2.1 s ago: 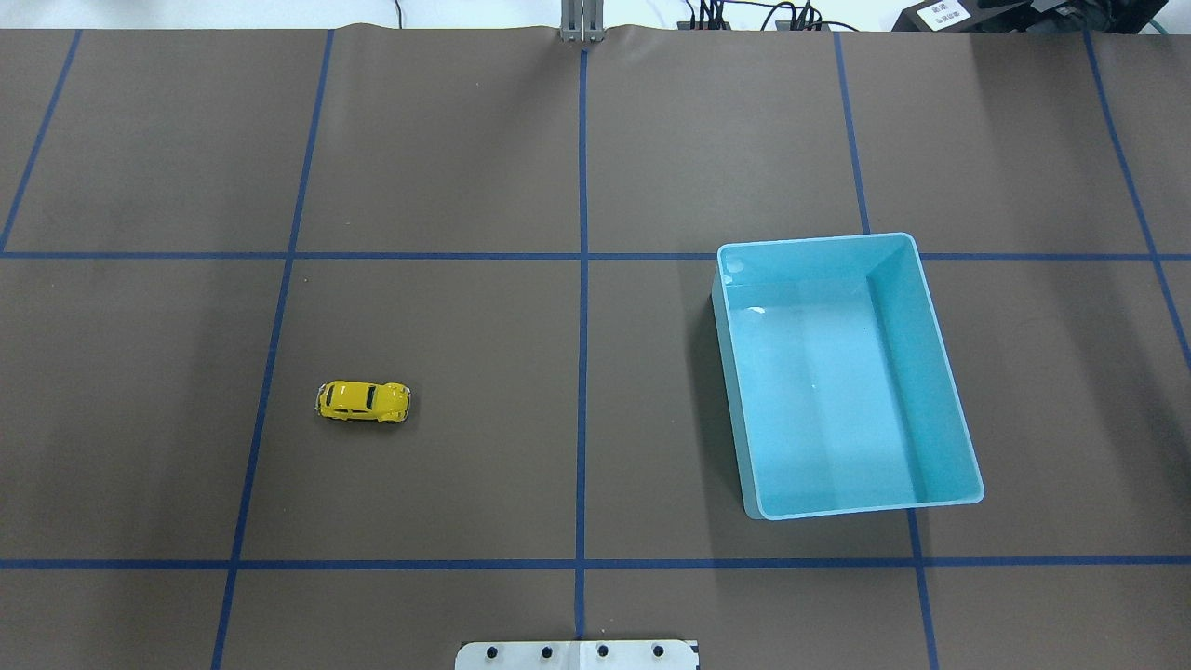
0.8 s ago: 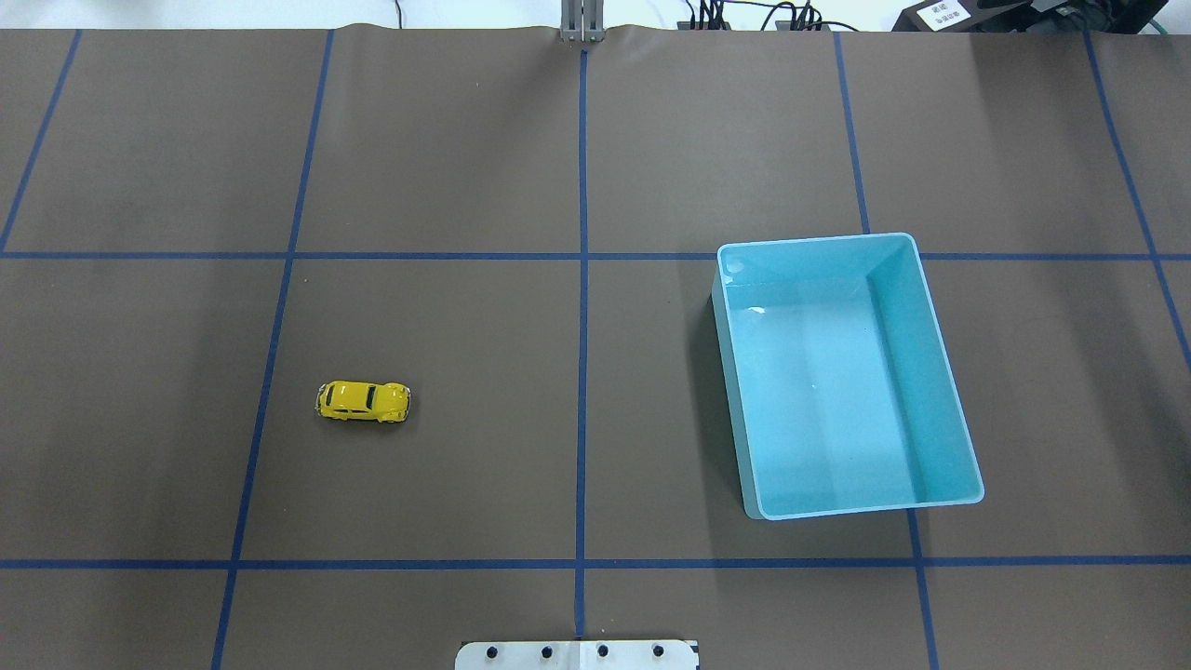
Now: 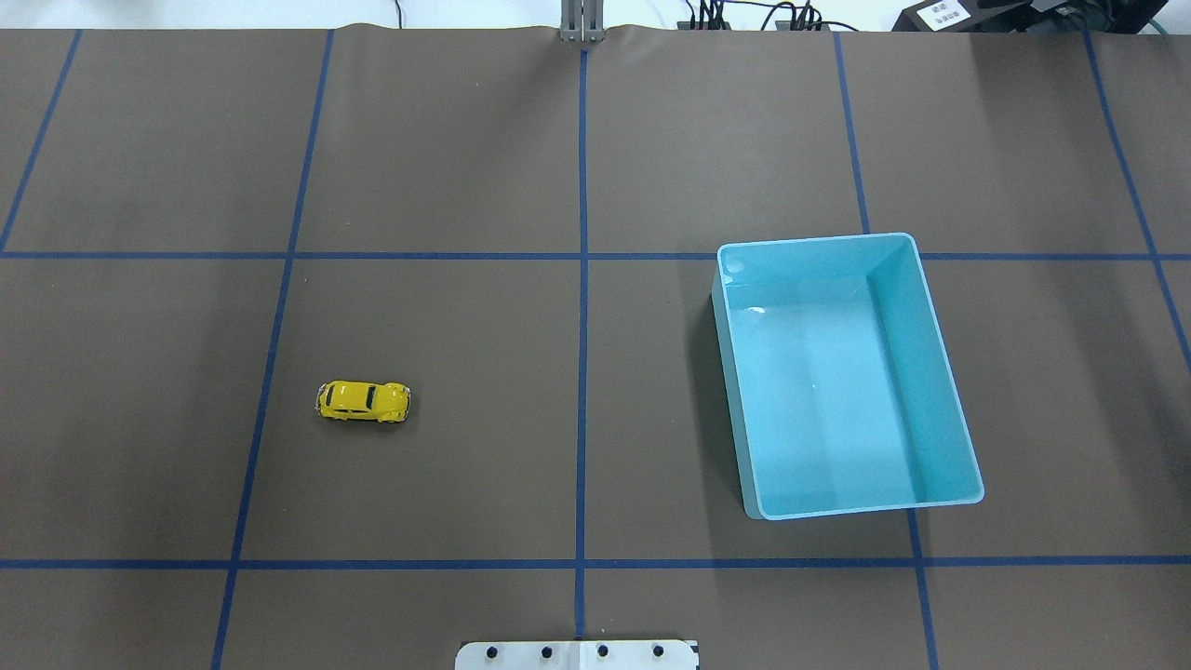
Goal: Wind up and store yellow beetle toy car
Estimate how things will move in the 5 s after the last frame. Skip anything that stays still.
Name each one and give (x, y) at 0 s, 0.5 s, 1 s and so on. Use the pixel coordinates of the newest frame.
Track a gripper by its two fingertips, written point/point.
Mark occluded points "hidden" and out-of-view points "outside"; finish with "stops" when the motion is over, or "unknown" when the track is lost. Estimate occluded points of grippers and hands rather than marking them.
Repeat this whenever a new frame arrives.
robot's left gripper: outside outside outside outside outside outside outside outside (39, 137)/(108, 165) (112, 127)/(160, 180) (213, 204)/(236, 277)

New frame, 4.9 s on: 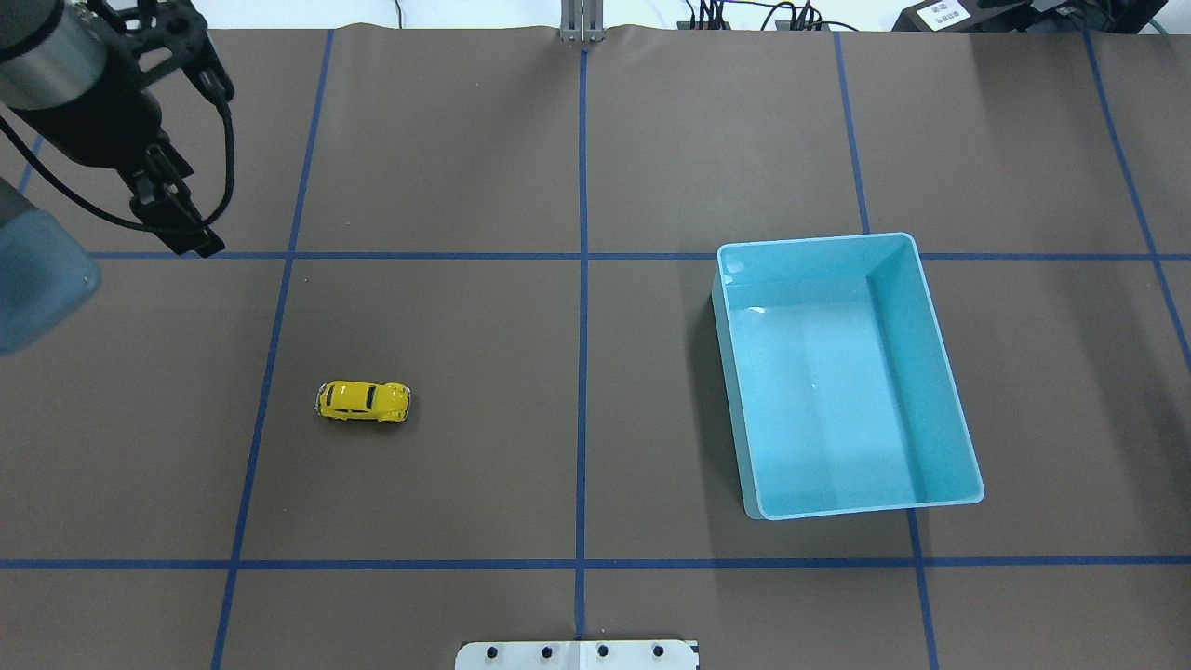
robot's left gripper: (188, 182)/(216, 251) (270, 261)/(277, 341) (309, 316)/(298, 396) (338, 337)/(322, 412) (369, 347)/(353, 417) (382, 366)/(367, 435) (389, 377)/(375, 445) stops

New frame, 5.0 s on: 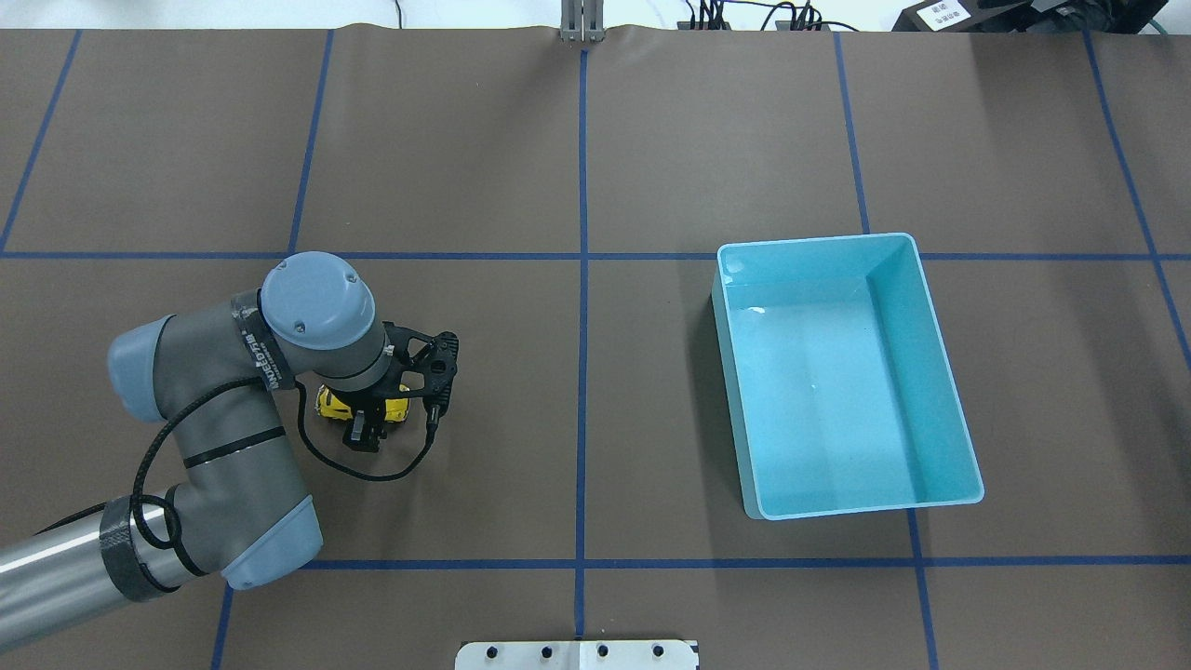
yellow beetle toy car: (363, 400) (363, 400) (359, 392) (356, 384) (359, 369) (374, 363) (362, 365) (345, 363) (329, 363) (307, 365) (289, 367)
robot's left gripper: (391, 376)/(378, 436) (389, 377)/(379, 425) (388, 376)/(379, 422) (383, 368)/(375, 404) (381, 352)/(374, 387) (398, 346)/(391, 381) (387, 349)/(381, 384) (366, 344)/(360, 379) (354, 345)/(348, 380) (332, 347)/(325, 382) (316, 349)/(309, 384)

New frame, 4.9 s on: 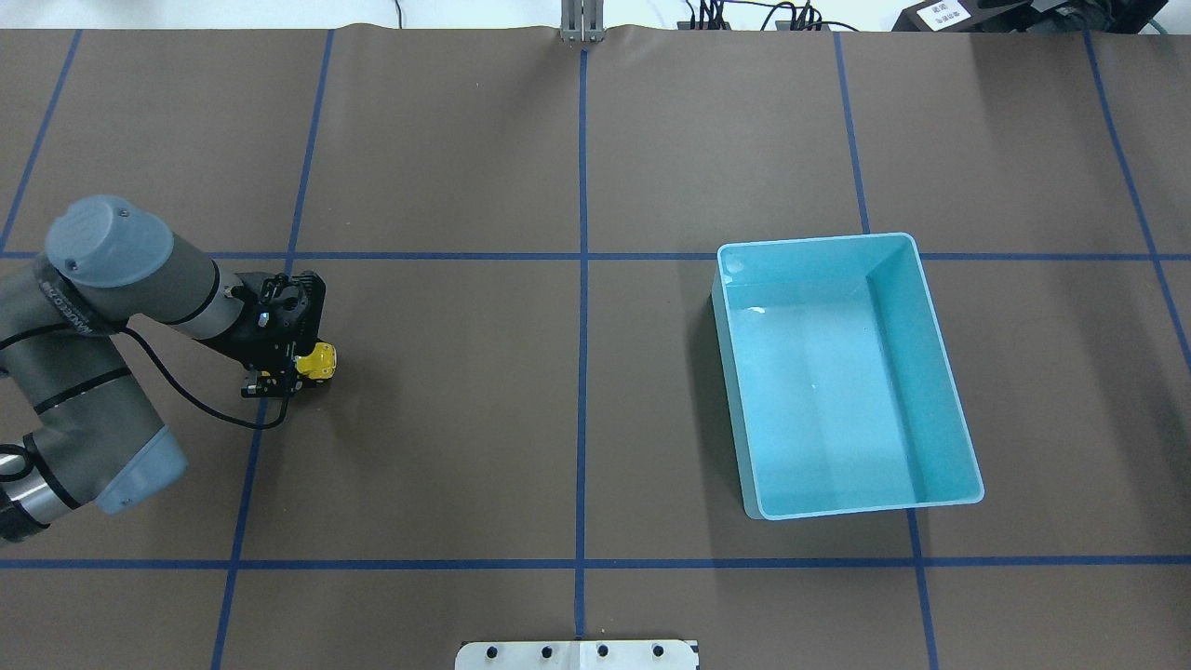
yellow beetle toy car: (292, 367) (281, 367) (270, 368) (256, 370) (241, 370) (236, 372) (230, 376) (187, 384) (143, 395) (157, 397) (278, 380)
robot's left gripper: (319, 348)/(312, 383) (311, 351)/(304, 385) (299, 352)/(292, 387) (284, 353)/(277, 388) (269, 354)/(261, 389) (265, 355)/(257, 390) (260, 358)/(252, 393) (224, 366)/(214, 401) (148, 381)/(137, 418) (86, 362)/(66, 428) (80, 360)/(60, 426)

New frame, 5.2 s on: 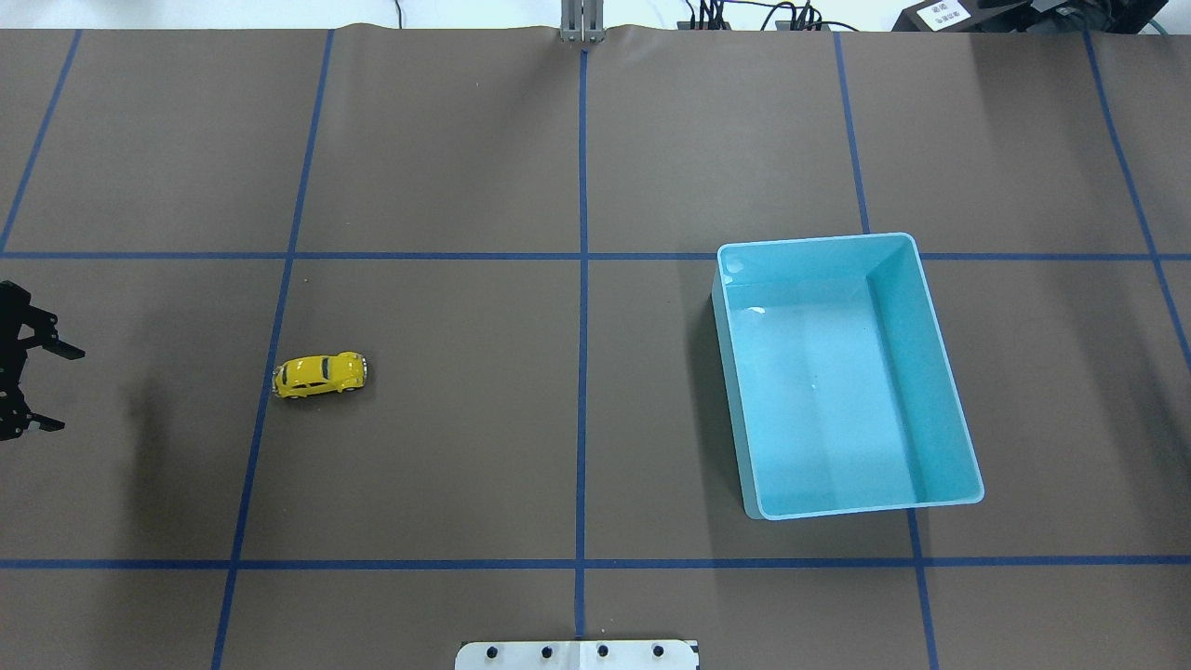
yellow beetle toy car: (320, 374) (372, 367) stops
robot's left gripper: (80, 360)/(60, 426) (81, 359)/(61, 425) (61, 342)/(43, 408) (10, 291)/(4, 356) outside outside outside outside outside outside outside
robot's right gripper: outside outside outside outside (1189, 251)/outside (1095, 224)/(1149, 204) (936, 217)/(982, 180) (761, 245)/(803, 195) (631, 314)/(668, 253) (556, 428)/(584, 359) (446, 455)/(475, 382)

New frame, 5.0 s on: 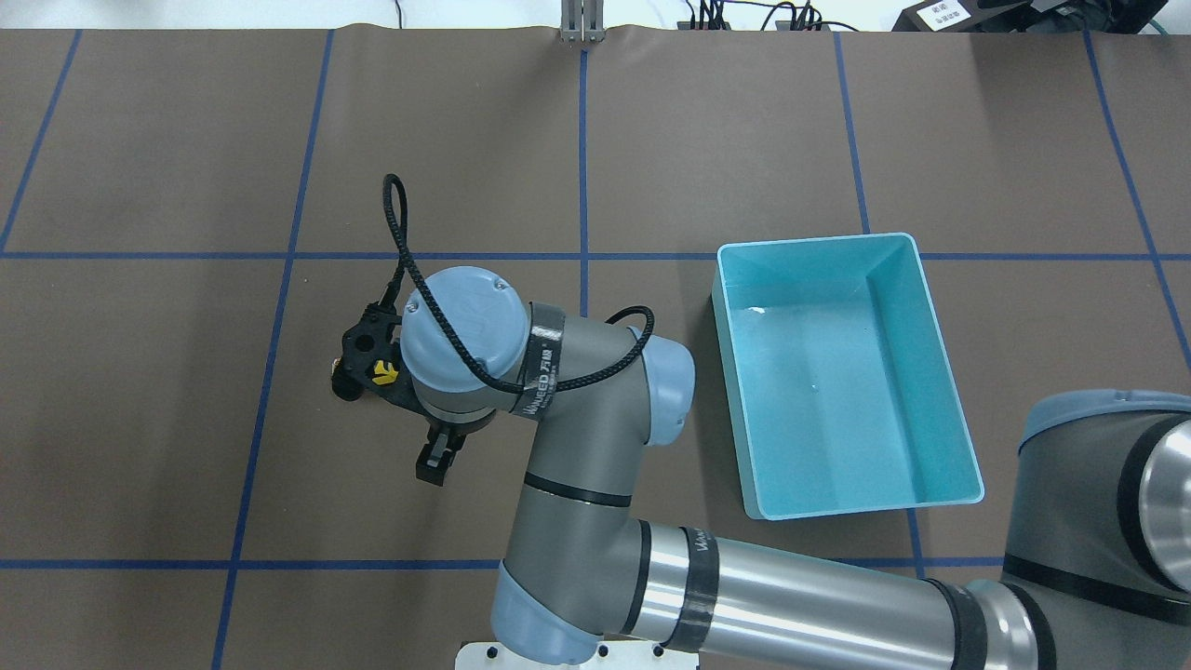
yellow beetle toy car: (378, 367) (378, 367) (378, 367) (378, 367) (378, 367) (378, 367) (378, 367) hidden hidden (360, 361) (428, 379)
robot's right gripper: (444, 455)/(473, 381) (397, 431)/(420, 361) (373, 435)/(390, 362) (399, 391)/(410, 321) (390, 380)/(403, 312) (376, 401)/(389, 332) (375, 403)/(389, 337) (366, 407)/(382, 344) (365, 399)/(378, 352) (357, 380)/(366, 350) (434, 390)/(442, 356)

